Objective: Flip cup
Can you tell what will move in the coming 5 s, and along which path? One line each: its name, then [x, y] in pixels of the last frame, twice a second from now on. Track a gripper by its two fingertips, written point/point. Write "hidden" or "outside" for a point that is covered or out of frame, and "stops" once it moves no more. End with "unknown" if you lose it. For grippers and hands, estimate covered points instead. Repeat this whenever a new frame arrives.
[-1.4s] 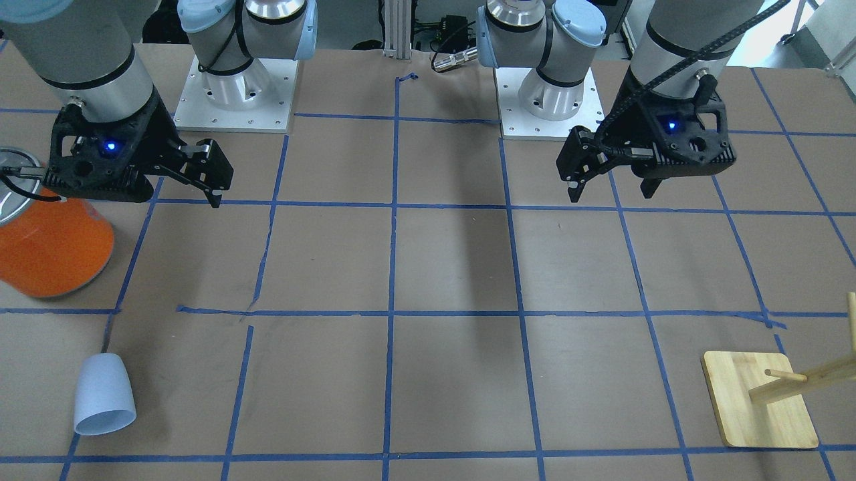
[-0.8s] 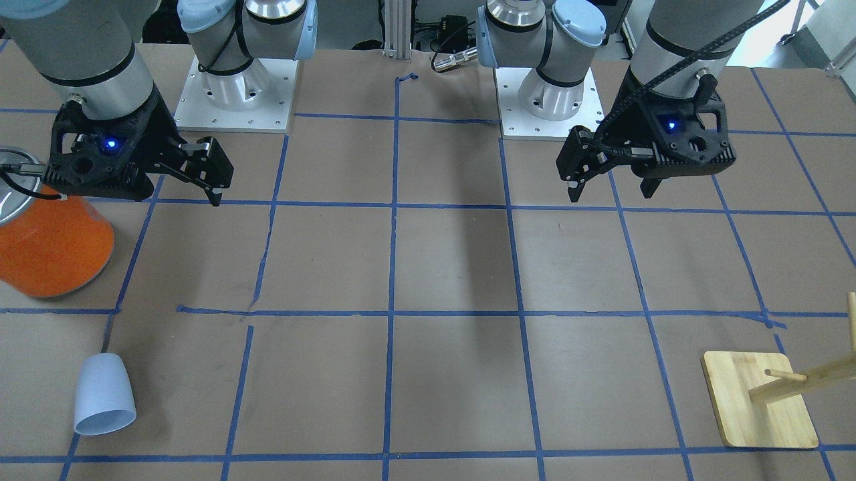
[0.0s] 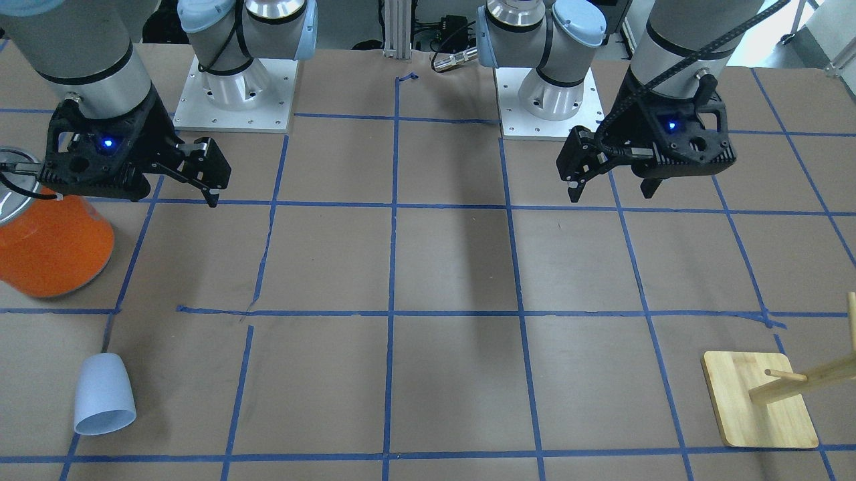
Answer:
light blue cup: [104, 397] [104, 397] [104, 397] [104, 397] [104, 397] [104, 397] [104, 397] [104, 397] [109, 399] [129, 407] [218, 396]
robot's right gripper: [213, 202]/[142, 197] [187, 208]/[115, 202] [114, 255]/[34, 255] [112, 328]/[38, 332] [127, 366]/[59, 371] [125, 374]/[60, 380] [125, 380]/[61, 386] [131, 385]/[69, 391] [144, 389]/[91, 396] [136, 390]/[84, 402] [253, 373]/[211, 404]

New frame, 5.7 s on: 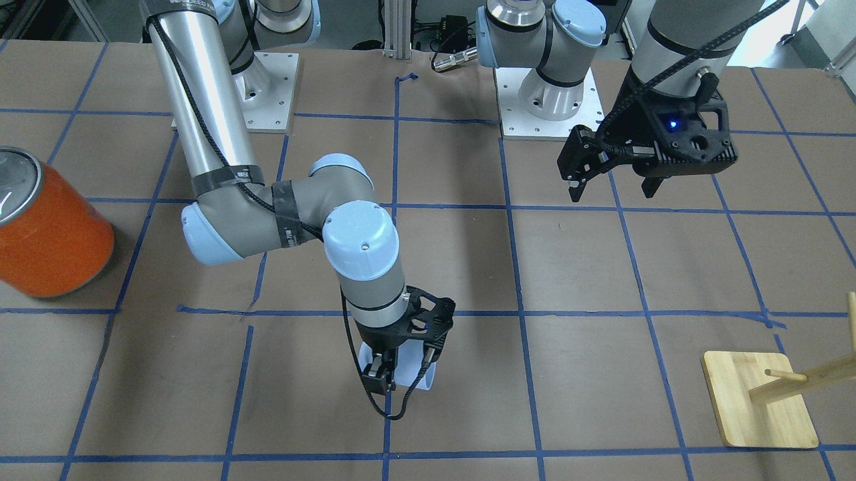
light blue cup: [399, 365] [418, 350] [438, 335] [449, 328] stops
robot's left gripper: [640, 195]/[574, 200] [639, 195]/[574, 200] [639, 195]/[573, 199] [639, 195]/[573, 199] [639, 195]/[573, 199] [639, 196]/[574, 200] [631, 208]/[568, 209] [574, 257]/[521, 250] [524, 289]/[482, 276] [502, 309]/[468, 294] [488, 327]/[460, 309]
robot's right gripper: [403, 345]/[388, 385] [442, 323]/[440, 361] [448, 316]/[450, 353] [445, 313]/[446, 349] [447, 303]/[449, 348] [431, 282]/[415, 327] [317, 260]/[269, 298] [219, 221]/[154, 240] [207, 198]/[140, 195] [198, 195]/[131, 185] [197, 195]/[130, 185]

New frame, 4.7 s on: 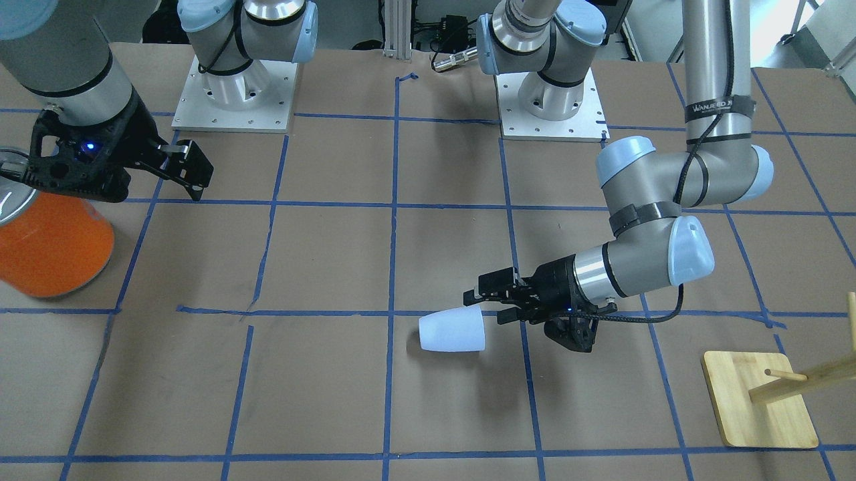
light blue cup: [452, 330] [452, 330] [452, 330] [452, 329] [450, 327] [448, 324] [496, 333] [559, 347] [596, 360] [609, 373] [614, 377]
robot's left gripper: [495, 318]/[464, 301] [486, 331]/[459, 313] [475, 325]/[451, 311] [462, 324]/[445, 314] [453, 321]/[446, 317] [451, 318]/[450, 318] [482, 321]/[481, 321] [565, 342]/[562, 342] [598, 358]/[595, 359] [603, 365]/[596, 365] [629, 360]/[593, 361]

